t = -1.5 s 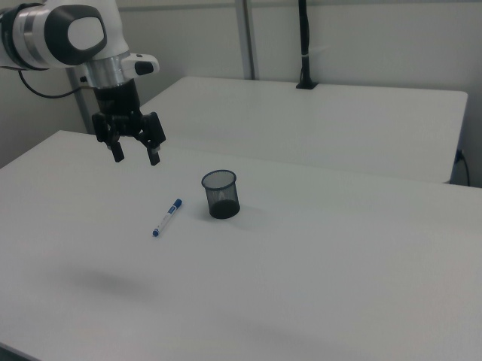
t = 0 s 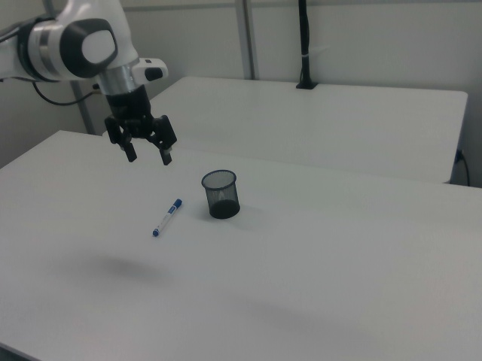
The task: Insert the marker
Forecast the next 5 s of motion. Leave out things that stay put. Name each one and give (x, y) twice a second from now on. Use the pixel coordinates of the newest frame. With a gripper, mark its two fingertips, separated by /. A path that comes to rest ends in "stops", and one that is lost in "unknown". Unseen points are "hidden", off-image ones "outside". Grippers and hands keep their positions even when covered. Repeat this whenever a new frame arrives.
blue and white marker: (167, 217) (167, 217) (167, 217) (167, 217) (167, 211) (168, 201) (177, 170) (202, 150) (217, 154) (220, 170) (224, 186)
gripper: (168, 163)/(136, 160) (180, 174)/(150, 170) (185, 194)/(158, 189) (187, 207)/(166, 203) (182, 209)/(175, 208) (182, 200)/(178, 199) (185, 155)/(180, 155) (216, 139)/(212, 138) (232, 132)/(228, 130) (237, 146)/(232, 145) (239, 148)/(221, 143)

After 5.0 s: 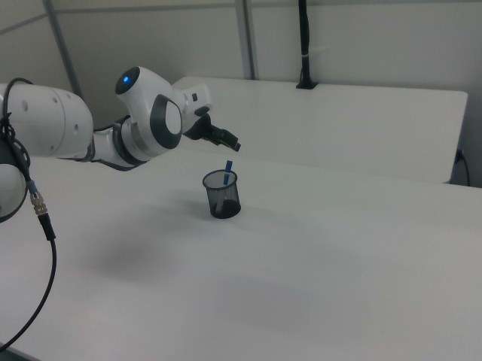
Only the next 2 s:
gripper: (238, 148)/(221, 143) (218, 140)/(197, 135) (179, 140)/(155, 136) (160, 141)/(130, 139) (158, 148)/(127, 144)

